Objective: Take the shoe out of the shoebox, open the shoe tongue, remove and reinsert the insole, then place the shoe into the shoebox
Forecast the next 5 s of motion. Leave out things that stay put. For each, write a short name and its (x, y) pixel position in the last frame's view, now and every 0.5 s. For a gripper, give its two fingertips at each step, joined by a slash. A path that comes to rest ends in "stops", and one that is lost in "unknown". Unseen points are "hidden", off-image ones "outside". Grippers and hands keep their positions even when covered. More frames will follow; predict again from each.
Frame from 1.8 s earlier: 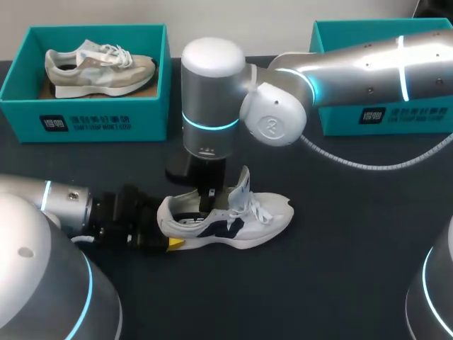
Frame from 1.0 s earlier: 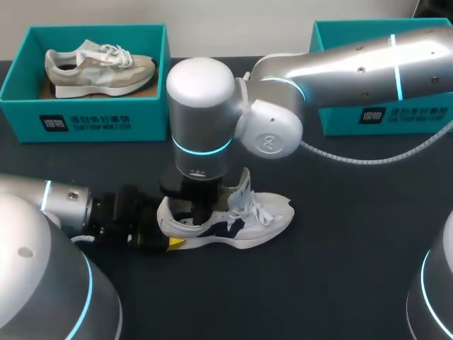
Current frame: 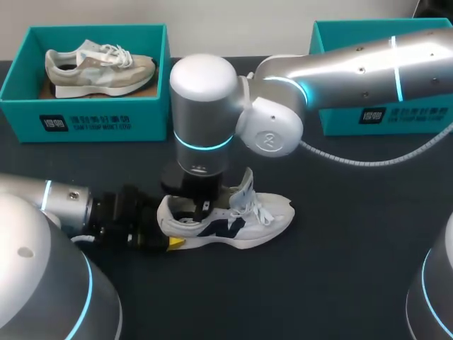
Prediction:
black and blue insole: (224, 222) (226, 217) (225, 210) (216, 205) (200, 201) (197, 200) (197, 200) (197, 200) (197, 200) (192, 189) (181, 161)
robot's right gripper: (204, 224)/(205, 223) (210, 206)/(210, 206) (217, 194)/(217, 194) (200, 185)/(200, 185) (180, 185)/(180, 181) (185, 185)/(186, 164) (187, 188)/(189, 166) (181, 196)/(181, 181) (172, 201)/(170, 193) (167, 197)/(167, 196) (148, 153)/(148, 152)

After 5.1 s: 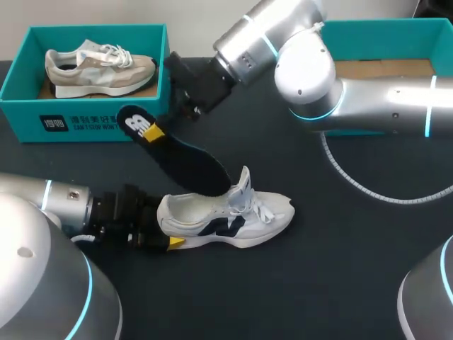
black and blue insole: (178, 156) (172, 118) (168, 86) (177, 80) (185, 74) (194, 74) (210, 88) (232, 107) (257, 123) (273, 132) (275, 133)
robot's right gripper: (146, 141)/(146, 141) (141, 86)/(142, 85) (141, 67)/(141, 66) (141, 52)/(142, 52) (168, 36)/(168, 36) (179, 31)/(179, 31) (193, 42)/(193, 43) (217, 60)/(217, 60) (244, 76)/(244, 77) (263, 84)/(262, 84) (262, 87)/(262, 88)

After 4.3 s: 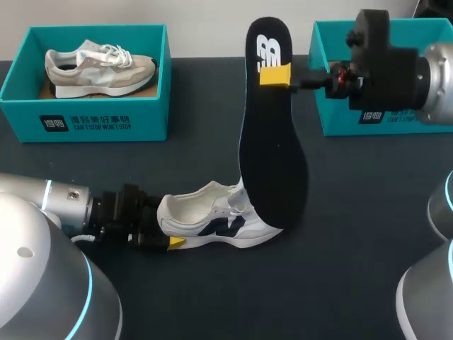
robot's left gripper: (182, 214)/(183, 243) (182, 214)/(183, 243) (182, 214)/(183, 243) (182, 214)/(183, 243) (176, 209)/(177, 239) (173, 207)/(173, 236) (167, 205)/(167, 233) (164, 202)/(162, 229) (167, 199)/(164, 226) (174, 193)/(169, 223) (180, 186)/(176, 218)

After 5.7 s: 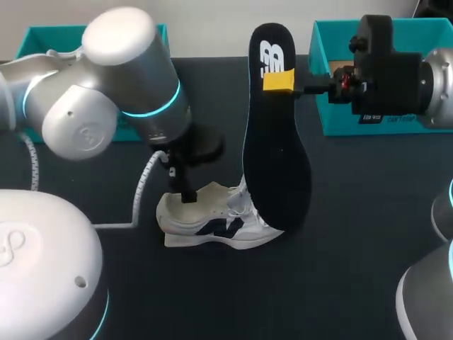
white sneaker with black logo: (224, 217) (224, 217) (224, 217) (226, 216) (220, 210) (214, 206) (215, 205) (230, 199) (237, 203) (243, 208) (243, 208)
black and blue insole: (276, 135) (276, 135) (276, 135) (276, 135) (276, 135) (276, 135) (276, 135) (276, 135) (276, 135) (277, 133) (287, 121)
robot's left gripper: (196, 170)/(194, 203) (211, 180)/(211, 204) (217, 199)/(217, 209) (221, 205)/(221, 206) (218, 195)/(217, 196) (216, 189)/(215, 190) (220, 191)/(218, 191) (238, 187)/(236, 187) (246, 195)/(245, 195) (254, 197)/(247, 196) (272, 169)/(236, 167)

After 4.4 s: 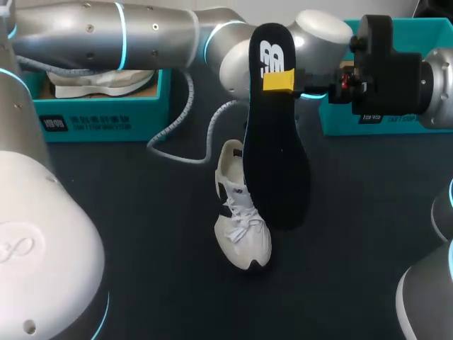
black and blue insole: (276, 135) (286, 122) (295, 110) (289, 108) (282, 107) (276, 106) (255, 104) (240, 102) (229, 101) (212, 112) (200, 116)
robot's left gripper: (252, 198)/(248, 197) (271, 175)/(240, 172) (250, 139)/(212, 142) (219, 114)/(183, 124) (197, 92)/(170, 111) (186, 87)/(173, 112) (201, 94)/(185, 118) (199, 91)/(184, 117) (184, 94)/(182, 127) (183, 97)/(185, 129) (197, 105)/(198, 124)
robot's right gripper: (263, 87)/(263, 88) (264, 85)/(264, 86) (293, 61)/(293, 62) (306, 59)/(306, 60) (297, 57)/(297, 58) (276, 61)/(276, 62) (254, 61)/(254, 62) (242, 59)/(242, 61) (229, 62)/(229, 64) (210, 79)/(210, 80) (198, 80)/(198, 82)

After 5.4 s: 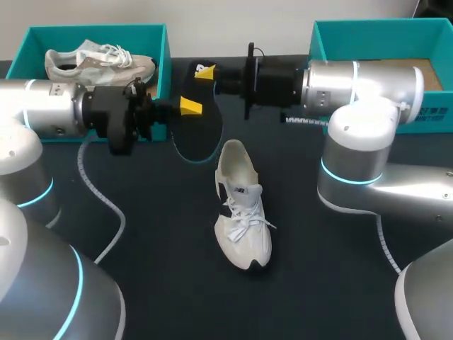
black and blue insole: (197, 113) (186, 111) (169, 111) (166, 107) (165, 109) (163, 111) (162, 108) (162, 109) (167, 116) (172, 121) (178, 125)
robot's left gripper: (201, 114)/(201, 116) (189, 112)/(189, 114) (172, 111)/(172, 113) (168, 106)/(169, 108) (169, 108)/(169, 111) (165, 118)/(165, 121) (165, 113)/(164, 116) (164, 111)/(164, 113) (169, 111)/(168, 111) (176, 111)/(176, 111) (181, 110)/(180, 108)
robot's right gripper: (195, 81)/(195, 82) (199, 72)/(201, 93) (218, 73)/(224, 107) (240, 75)/(244, 110) (241, 75)/(245, 111) (241, 75)/(245, 111) (241, 75)/(245, 110) (241, 75)/(245, 110) (241, 75)/(245, 110) (241, 75)/(245, 110) (235, 81)/(245, 113)

